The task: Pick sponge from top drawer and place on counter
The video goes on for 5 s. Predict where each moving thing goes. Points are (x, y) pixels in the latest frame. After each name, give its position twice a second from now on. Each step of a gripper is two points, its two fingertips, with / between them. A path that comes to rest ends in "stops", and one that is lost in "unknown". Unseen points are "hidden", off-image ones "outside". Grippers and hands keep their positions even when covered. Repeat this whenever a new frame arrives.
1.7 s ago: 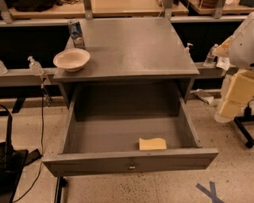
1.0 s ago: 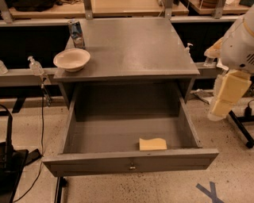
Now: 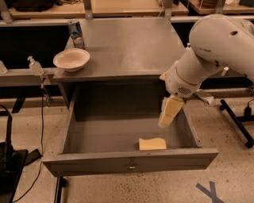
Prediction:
yellow sponge: (153, 146) (153, 146) (153, 146) (153, 146) (153, 146) (153, 147) (152, 148) (152, 150) stops
gray wooden drawer: (130, 129) (130, 129) (130, 129) (130, 129) (130, 129) (130, 130) (130, 131) (130, 132) stops
robot gripper: (163, 125)/(161, 78) (162, 127)/(160, 82) (160, 136)/(157, 94) (156, 146)/(152, 112) (153, 150)/(150, 123) (153, 151)/(150, 124) (152, 153)/(149, 123) (152, 154)/(149, 122) (153, 156)/(148, 123) (152, 155)/(148, 130) (151, 155)/(148, 138)

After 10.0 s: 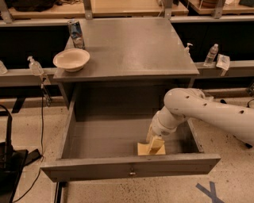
yellow sponge: (152, 150) (152, 150) (152, 150) (151, 149) (150, 146) (150, 142) (152, 119) (153, 93) (153, 69) (147, 55) (140, 53)
robot gripper: (151, 154)/(148, 142) (151, 154)/(148, 138) (151, 154)/(147, 134) (151, 153)/(147, 133) (150, 149)/(148, 139) (150, 143)/(148, 134) (152, 118)/(149, 111) (153, 91)/(151, 85) (154, 66)/(151, 60) (147, 52)/(145, 47) (140, 50)/(139, 45)

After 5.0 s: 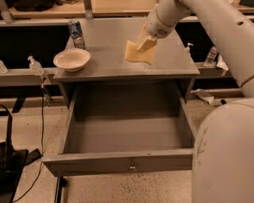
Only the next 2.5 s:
yellow sponge: (140, 53) (138, 55) (137, 57) (136, 60) stops
robot gripper: (140, 50)/(139, 45) (138, 52)/(136, 47) (137, 55)/(135, 47) (136, 58)/(134, 45) (139, 70)/(135, 27) (139, 69)/(139, 26)

